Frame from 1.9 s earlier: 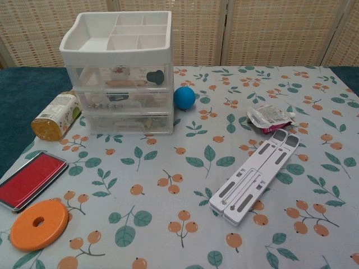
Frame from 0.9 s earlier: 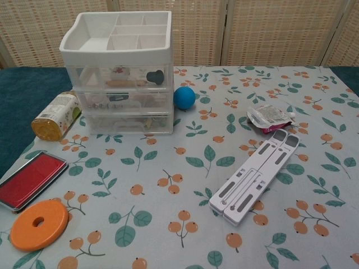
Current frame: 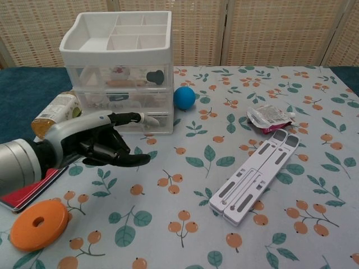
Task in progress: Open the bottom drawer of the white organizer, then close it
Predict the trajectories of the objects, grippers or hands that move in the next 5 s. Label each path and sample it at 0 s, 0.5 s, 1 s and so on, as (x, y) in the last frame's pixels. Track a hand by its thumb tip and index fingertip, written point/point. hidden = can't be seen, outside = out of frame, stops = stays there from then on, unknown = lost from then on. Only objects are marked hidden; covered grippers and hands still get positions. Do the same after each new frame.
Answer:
five-fingered robot hand: (149, 159)/(158, 123) (160, 145)/(156, 131) (156, 135)/(148, 130) (151, 129)/(141, 128) (149, 125)/(137, 127) (150, 120)/(137, 125) (149, 118)/(137, 124) (148, 117)/(136, 122) (147, 117)/(136, 123) (147, 119)/(136, 124) (145, 123)/(134, 128)

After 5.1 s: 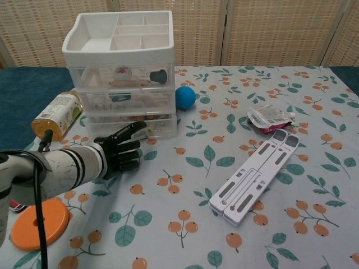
clear plastic drawer: (133, 117) (132, 119) (132, 119) (132, 119) (132, 119) (132, 119) (132, 123) (130, 133) (128, 141) (127, 144) (127, 145)
fluffy brown plush keychain: (145, 110) (144, 113) (144, 113) (144, 113) (144, 113) (144, 113) (143, 117) (143, 126) (143, 132) (142, 135) (142, 136)
small gold star clip: (152, 128) (151, 132) (151, 132) (151, 132) (151, 132) (151, 132) (151, 136) (150, 147) (149, 155) (149, 158) (150, 159)
five-fingered robot hand: (145, 124)/(134, 129) (140, 127)/(130, 132) (134, 141)/(123, 136) (119, 156)/(122, 138) (118, 146)/(125, 119) (121, 144)/(127, 121) (122, 153)/(123, 130) (120, 158)/(121, 144) (117, 166)/(120, 154) (115, 168)/(122, 152) (118, 162)/(132, 137)

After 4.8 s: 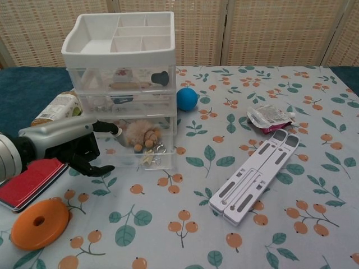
fluffy brown plush keychain: (142, 136) (142, 136) (142, 136) (142, 136) (141, 137) (139, 135) (132, 141) (130, 143) stops
five-fingered robot hand: (113, 168)/(126, 145) (126, 154)/(142, 124) (130, 157)/(148, 124) (130, 157)/(148, 126) (130, 156)/(149, 127) (126, 156)/(143, 128) (112, 166)/(138, 136) (116, 150)/(139, 125) (117, 138)/(136, 118) (121, 142)/(139, 123) (116, 148)/(142, 128)

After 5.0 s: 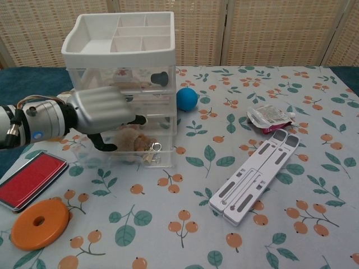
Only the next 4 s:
fluffy brown plush keychain: (131, 143) (131, 144) (130, 145) (130, 144) (128, 142) (119, 133) (80, 123) (37, 124) (23, 140)
five-fingered robot hand: (116, 148)/(142, 128) (116, 150)/(139, 132) (118, 151)/(138, 135) (120, 152)/(136, 136) (124, 153)/(132, 135) (120, 142)/(124, 120) (84, 130)/(85, 109) (42, 130)/(42, 109) (18, 133)/(29, 106)

